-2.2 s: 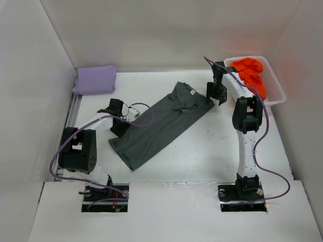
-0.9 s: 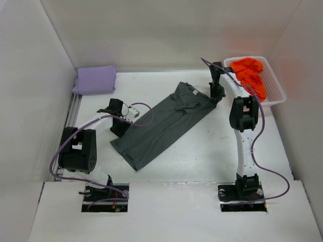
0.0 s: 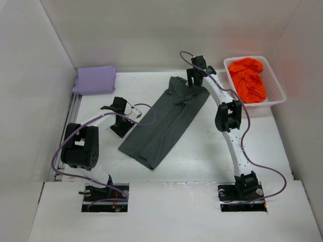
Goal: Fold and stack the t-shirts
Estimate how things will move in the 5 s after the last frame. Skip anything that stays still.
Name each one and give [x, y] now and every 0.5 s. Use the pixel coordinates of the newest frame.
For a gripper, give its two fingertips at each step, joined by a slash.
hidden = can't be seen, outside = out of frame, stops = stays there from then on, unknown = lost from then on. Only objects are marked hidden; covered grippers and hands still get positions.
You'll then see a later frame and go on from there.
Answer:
dark grey t-shirt: [166, 123] [166, 123] [166, 123] [166, 123] [168, 126] [175, 133] [175, 133] [175, 133] [176, 130] [177, 124] [178, 120]
robot's left gripper: [120, 135]/[124, 139] [117, 140]/[122, 144] [111, 142]/[118, 145] [110, 141]/[117, 144] [128, 138]/[133, 146] [141, 162]/[136, 170] [142, 164]/[140, 168] [143, 168]/[141, 169] [150, 164]/[149, 166] [156, 129]/[156, 130] [160, 115]/[160, 117]
robot's right gripper: [194, 85]/[208, 83] [176, 99]/[194, 98] [152, 155]/[164, 157] [150, 162]/[154, 163] [166, 171]/[166, 171] [178, 184]/[184, 187] [181, 182]/[188, 185] [174, 181]/[177, 183] [183, 172]/[183, 172] [191, 143]/[191, 143] [192, 130]/[192, 130]

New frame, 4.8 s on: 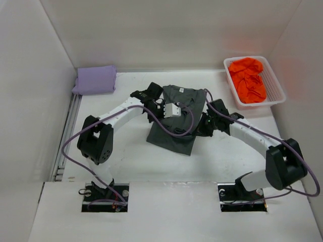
dark grey t-shirt: [178, 120] [179, 119] [180, 118] [181, 117] [181, 117] [183, 118] [180, 122] [176, 126] [172, 129] [170, 124] [169, 119]
robot's left gripper: [159, 119]/[159, 121] [159, 113]/[159, 116] [150, 94]/[153, 102] [149, 135]/[149, 145] [148, 131]/[149, 141] [163, 145]/[160, 155] [163, 140]/[161, 145] [161, 149]/[160, 150] [153, 156]/[153, 158] [148, 116]/[149, 117] [150, 108]/[150, 109]
robot's right gripper: [193, 134]/[193, 134] [192, 123]/[193, 124] [197, 111]/[202, 114] [187, 139]/[194, 144] [187, 147]/[187, 147] [196, 145]/[201, 148] [197, 146]/[202, 149] [197, 151]/[197, 151] [196, 154]/[196, 154] [188, 116]/[188, 116] [188, 107]/[188, 107]

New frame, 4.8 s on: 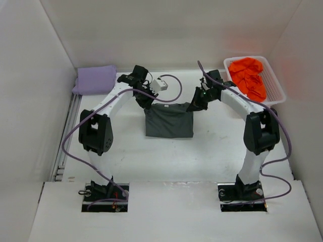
dark grey t-shirt: [169, 120] [168, 118] [168, 118] [168, 118] [168, 118] [168, 118] [158, 111] [143, 101] [129, 91] [113, 83] [89, 86]
robot's left gripper: [150, 107]/[150, 108] [149, 101]/[150, 103] [142, 95]/[148, 101] [147, 100]/[154, 104] [144, 109]/[151, 112] [145, 119]/[153, 119] [159, 123]/[161, 123] [146, 110]/[147, 110] [113, 78]/[115, 78] [92, 67]/[93, 68] [70, 80]/[74, 81]
robot's right gripper: [188, 111]/[188, 111] [188, 96]/[191, 99] [191, 99]/[192, 99] [183, 102]/[189, 104] [185, 106]/[194, 109] [183, 117]/[193, 119] [184, 118]/[193, 121] [196, 110]/[205, 114] [198, 112]/[207, 116] [203, 116]/[212, 121] [204, 116]/[213, 121]

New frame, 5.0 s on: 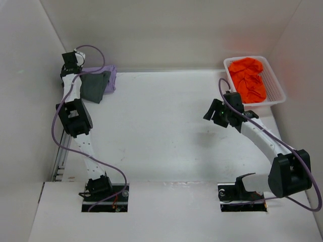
robot's left gripper: [70, 78]/[72, 79] [64, 86]/[73, 88] [87, 70]/[96, 75] [95, 90]/[104, 94] [99, 93]/[105, 95] [101, 95]/[102, 95] [107, 83]/[108, 84] [108, 85]/[116, 88] [86, 72]/[96, 74] [90, 84]/[99, 86] [79, 69]/[92, 71]
robot's right gripper: [204, 117]/[214, 121] [198, 116]/[209, 119] [195, 118]/[205, 122] [195, 125]/[206, 128] [195, 127]/[206, 130] [195, 128]/[206, 131] [195, 127]/[205, 130] [195, 125]/[206, 129] [194, 126]/[205, 129] [202, 104]/[213, 107] [248, 68]/[262, 76]

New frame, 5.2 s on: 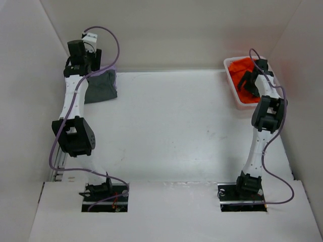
orange t-shirt: [248, 80] [250, 82] [241, 79] [196, 121] [181, 138] [179, 138] [171, 130] [155, 100] [161, 101] [169, 107] [178, 114]
robot's left gripper: [82, 62]/[95, 64] [89, 76]/[102, 79] [78, 73]/[93, 76] [82, 80]/[97, 83] [126, 121]/[135, 129] [148, 126]/[155, 133] [138, 113]/[139, 114] [109, 70]/[111, 72] [124, 61]/[126, 62] [131, 88]/[132, 90] [141, 133]/[142, 134]
robot's right gripper: [241, 90]/[253, 96] [251, 88]/[251, 88] [260, 30]/[260, 30] [203, 77]/[206, 78] [186, 118]/[197, 119] [185, 133]/[196, 136] [195, 124]/[195, 124] [209, 99]/[209, 99] [212, 97]/[212, 97] [220, 92]/[221, 92] [208, 111]/[212, 112]

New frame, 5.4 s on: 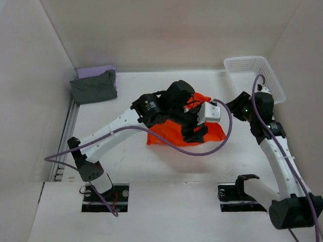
orange t-shirt: [186, 121] [184, 131] [184, 131] [176, 134] [171, 130] [171, 127] [167, 123] [161, 119] stops
robot's left gripper: [204, 127]/[204, 141] [149, 100]/[157, 108] [154, 117]/[161, 123] [151, 143]/[152, 144] [148, 129]/[153, 138] [129, 137]/[135, 144] [126, 129]/[127, 130] [118, 75]/[121, 77] [118, 96]/[128, 100] [115, 89]/[125, 94] [118, 92]/[126, 96]
robot's right gripper: [225, 104]/[231, 108] [203, 120]/[216, 124] [195, 144]/[211, 147] [199, 133]/[199, 133] [193, 90]/[209, 92] [198, 132]/[213, 136] [203, 137]/[203, 137] [209, 117]/[209, 117] [204, 102]/[211, 104] [181, 122]/[186, 122] [181, 128]/[188, 128]

